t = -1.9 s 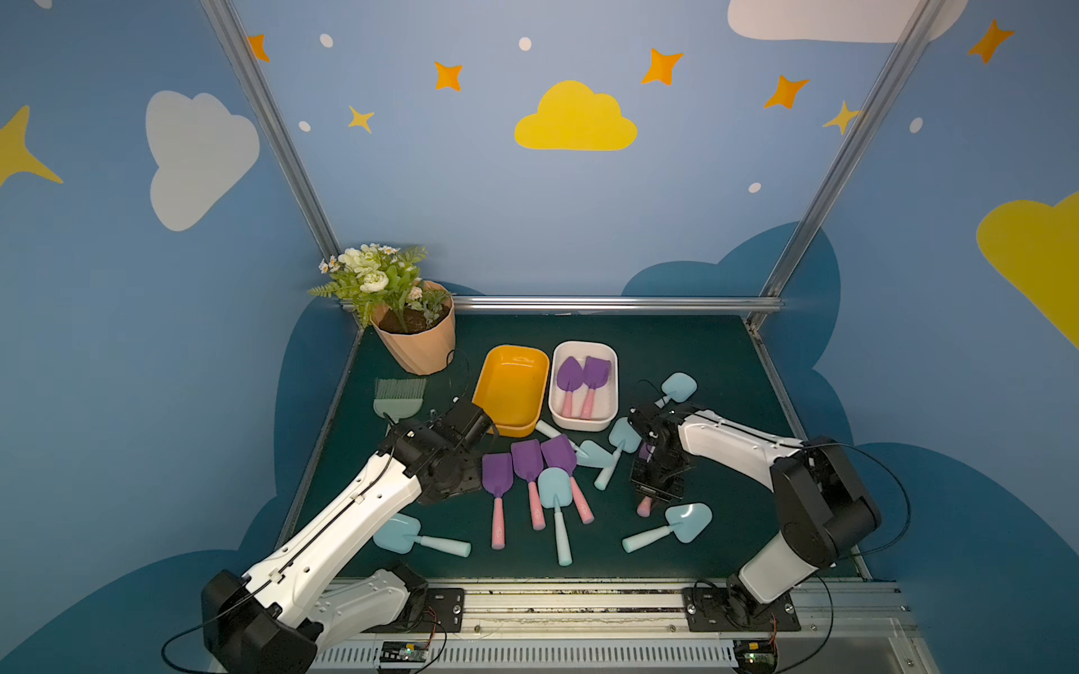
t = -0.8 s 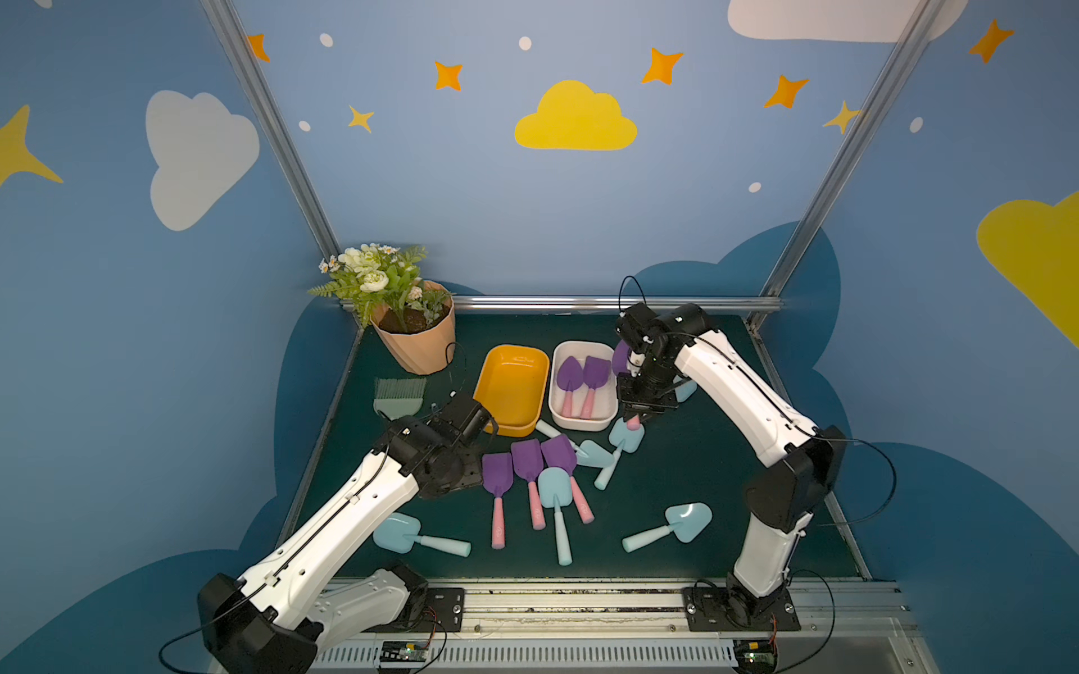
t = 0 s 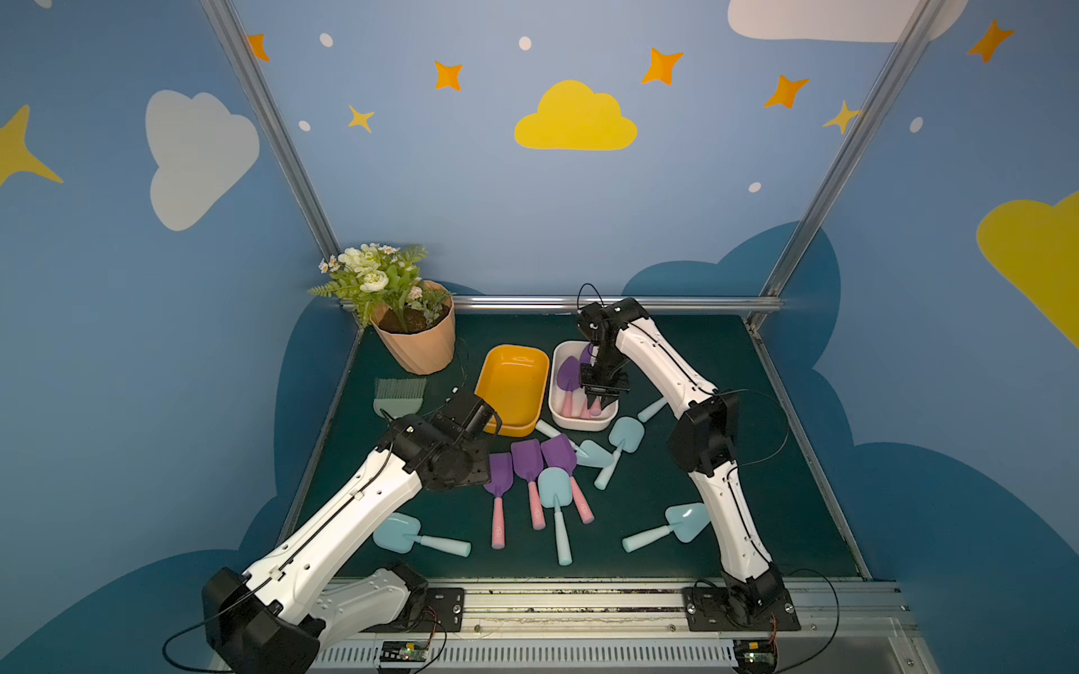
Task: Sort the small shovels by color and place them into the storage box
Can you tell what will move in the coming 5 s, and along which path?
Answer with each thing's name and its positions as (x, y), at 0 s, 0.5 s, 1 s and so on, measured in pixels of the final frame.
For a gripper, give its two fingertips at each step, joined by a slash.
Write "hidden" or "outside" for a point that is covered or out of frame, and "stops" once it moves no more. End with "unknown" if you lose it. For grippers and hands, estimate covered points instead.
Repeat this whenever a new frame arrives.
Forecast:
robot's left gripper: (457, 472)/(481, 468) (459, 472)/(483, 468) (457, 474)/(482, 471) (457, 474)/(481, 470) (457, 473)/(481, 470) (456, 473)/(481, 469) (456, 473)/(482, 469) (456, 473)/(481, 469) (449, 459)/(475, 455) (438, 494)/(466, 484) (452, 544)/(473, 518)
robot's right gripper: (590, 407)/(598, 408) (590, 405)/(598, 406) (592, 406)/(600, 406) (594, 408)/(602, 409) (594, 414)/(602, 414) (594, 415)/(602, 416) (594, 415)/(603, 416) (593, 408)/(606, 410) (597, 390)/(614, 392) (621, 397)/(640, 398) (636, 425)/(656, 427)

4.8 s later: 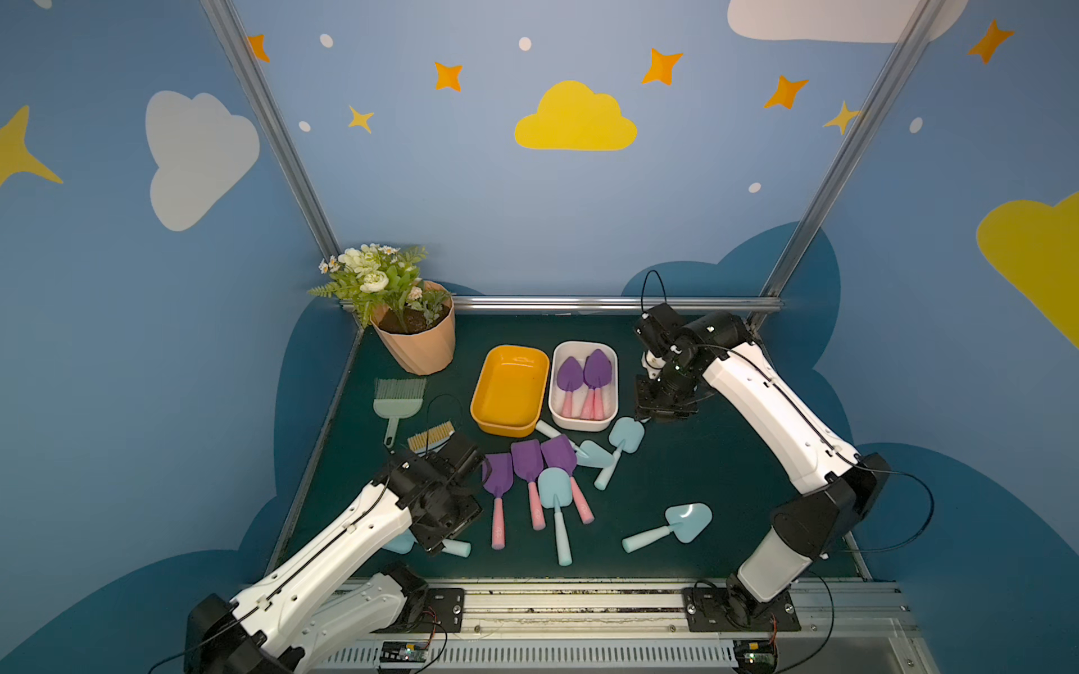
light blue shovel: (416, 538) (416, 538) (416, 538) (416, 538) (418, 536) (420, 533) (432, 496) (445, 454) (492, 394) (517, 365) (511, 373)
robot's left gripper: (446, 538)/(471, 516) (457, 562)/(473, 532) (459, 562)/(472, 532) (458, 563)/(466, 543) (459, 561)/(463, 550) (461, 552)/(462, 549) (461, 533)/(462, 529) (472, 478)/(475, 476) (501, 412)/(505, 411) (506, 394)/(509, 395) (493, 400)/(495, 401)
robot's right gripper: (635, 418)/(655, 420) (638, 429)/(658, 431) (638, 436)/(659, 438) (639, 439)/(658, 441) (640, 441)/(660, 443) (641, 440)/(661, 442) (643, 440)/(663, 443) stops

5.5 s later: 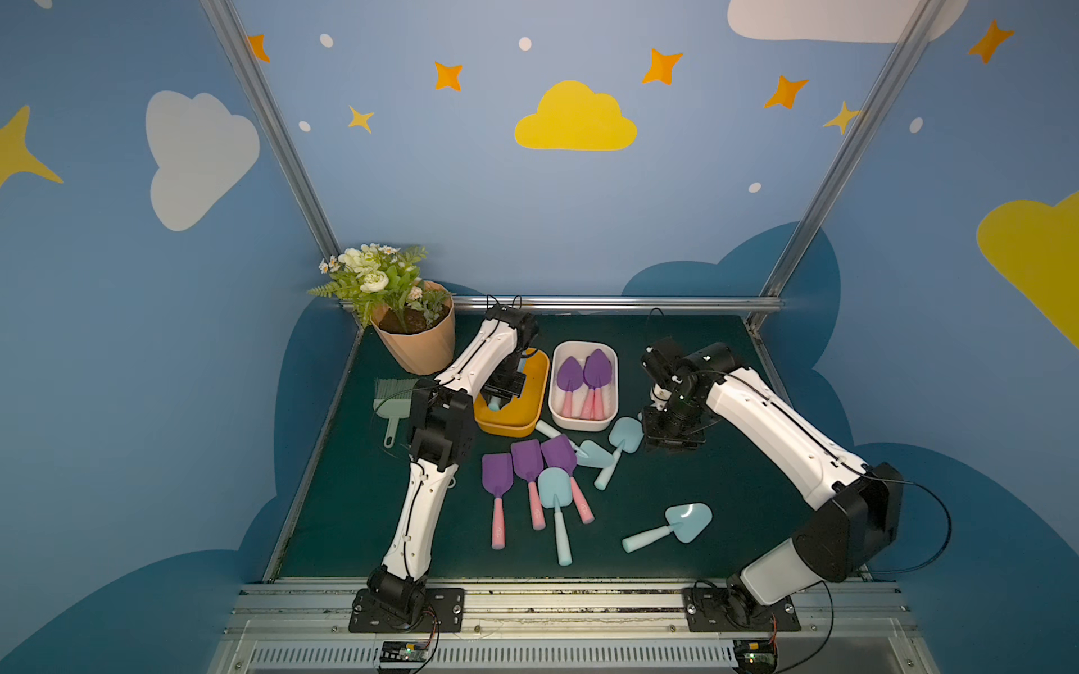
robot's left gripper: (491, 403)/(494, 404) (492, 409)/(495, 409) (491, 414)/(493, 415) (486, 417)/(492, 419) (483, 413)/(493, 416) (491, 370)/(506, 374) (480, 414)/(499, 419) (465, 453)/(485, 455) (460, 463)/(481, 464) stops
robot's right gripper: (645, 450)/(665, 451) (645, 450)/(665, 452) (644, 450)/(664, 452) (644, 451)/(664, 452) (644, 451)/(664, 452) (647, 450)/(667, 452) (661, 476)/(684, 481) (658, 499)/(683, 507) (642, 509)/(666, 519) (628, 518)/(650, 531) (626, 518)/(647, 536)

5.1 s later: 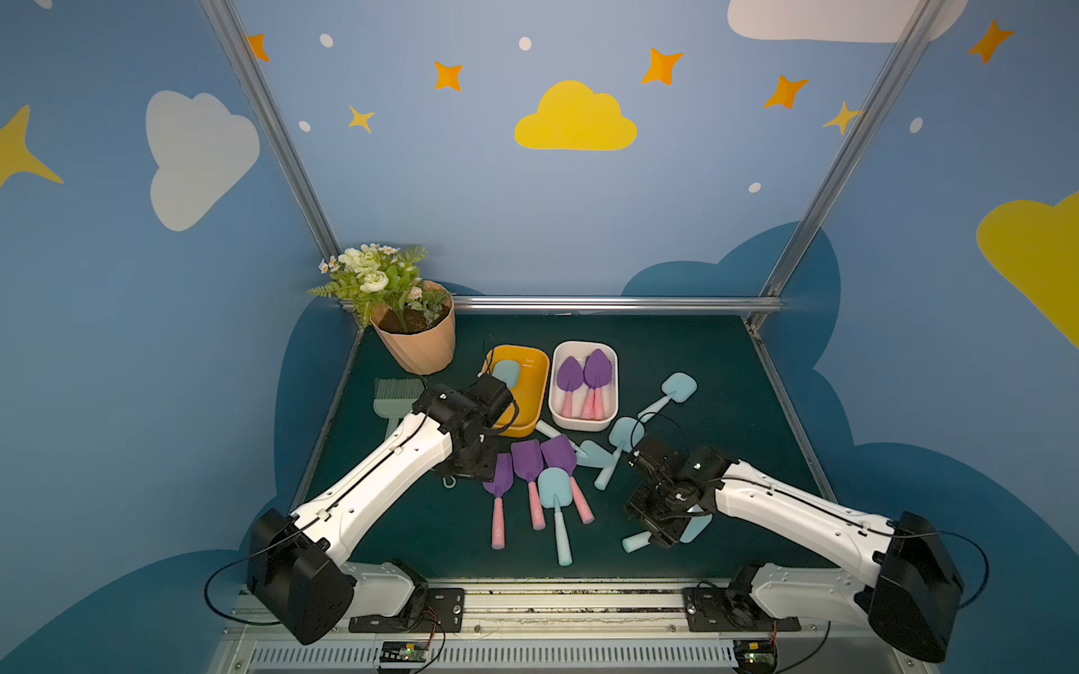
light blue shovel: (673, 527) (673, 527) (671, 527) (666, 526) (661, 522) (651, 497) (629, 452) (580, 398) (550, 374) (527, 368) (523, 374)
robot's left gripper: (457, 468)/(482, 471) (457, 467)/(485, 471) (456, 470)/(483, 474) (459, 470)/(482, 473) (460, 471)/(480, 474) (460, 471)/(480, 474) (457, 466)/(478, 469) (445, 456)/(468, 456) (434, 454)/(457, 453) stops
robot's right gripper: (628, 518)/(649, 538) (623, 523)/(645, 546) (618, 529)/(640, 553) (621, 537)/(636, 554) (632, 545)/(640, 553) (628, 522)/(638, 528) (619, 488)/(629, 488) (578, 435)/(588, 434) (542, 407)/(551, 409) (513, 394)/(522, 397) (510, 397)/(518, 400)

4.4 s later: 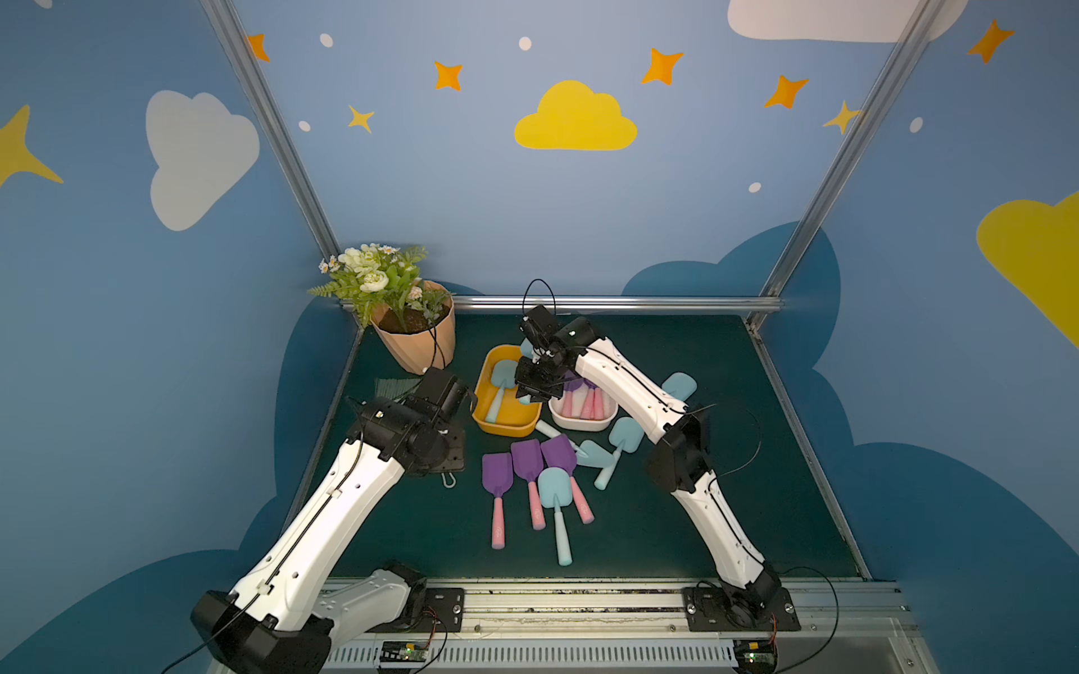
light blue shovel: (528, 367) (523, 373) (523, 381) (523, 387) stops
robot's right gripper: (517, 395)/(525, 398) (510, 397)/(518, 400) (510, 405)/(518, 408) (508, 412)/(516, 415) stops

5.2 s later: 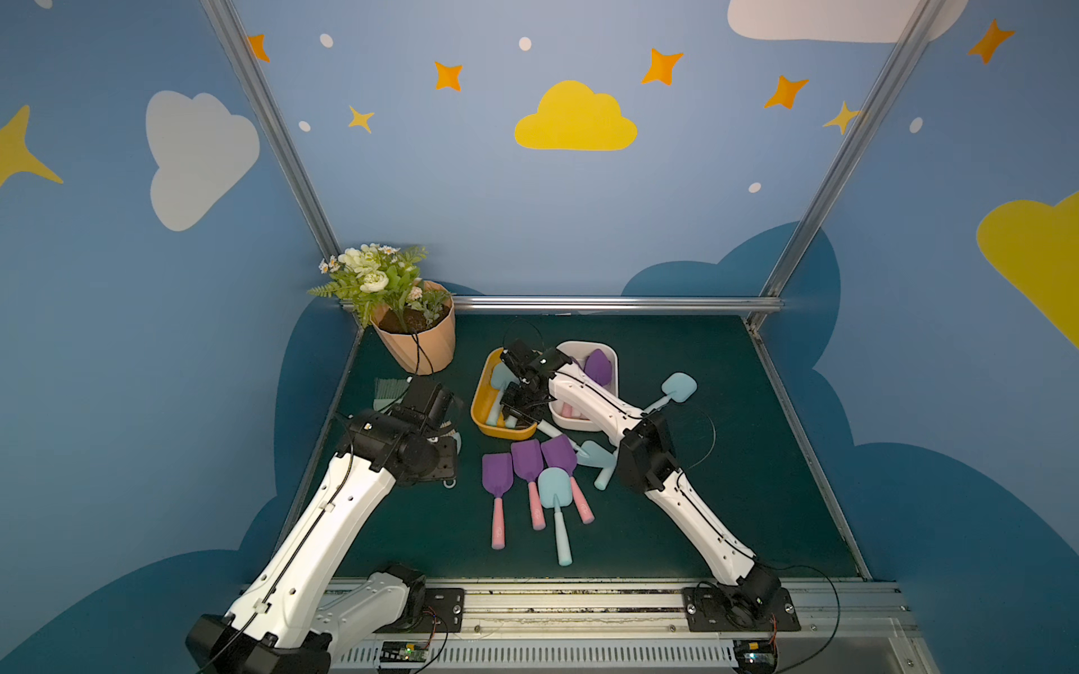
robot's left gripper: (421, 464)/(447, 462) (420, 464)/(447, 462) (418, 466)/(446, 464) (419, 465)/(448, 461) (442, 470)/(470, 466) (471, 497)/(499, 495) (480, 522)/(510, 520) (486, 530)/(514, 530) (492, 533)/(509, 533) (495, 538)/(502, 537) (496, 537)/(499, 537)
robot's right gripper: (506, 417)/(517, 423) (506, 414)/(519, 420) (506, 395)/(520, 401) (517, 375)/(533, 380) (575, 428)/(592, 430) (630, 445)/(648, 448) (653, 455)/(671, 459) stops

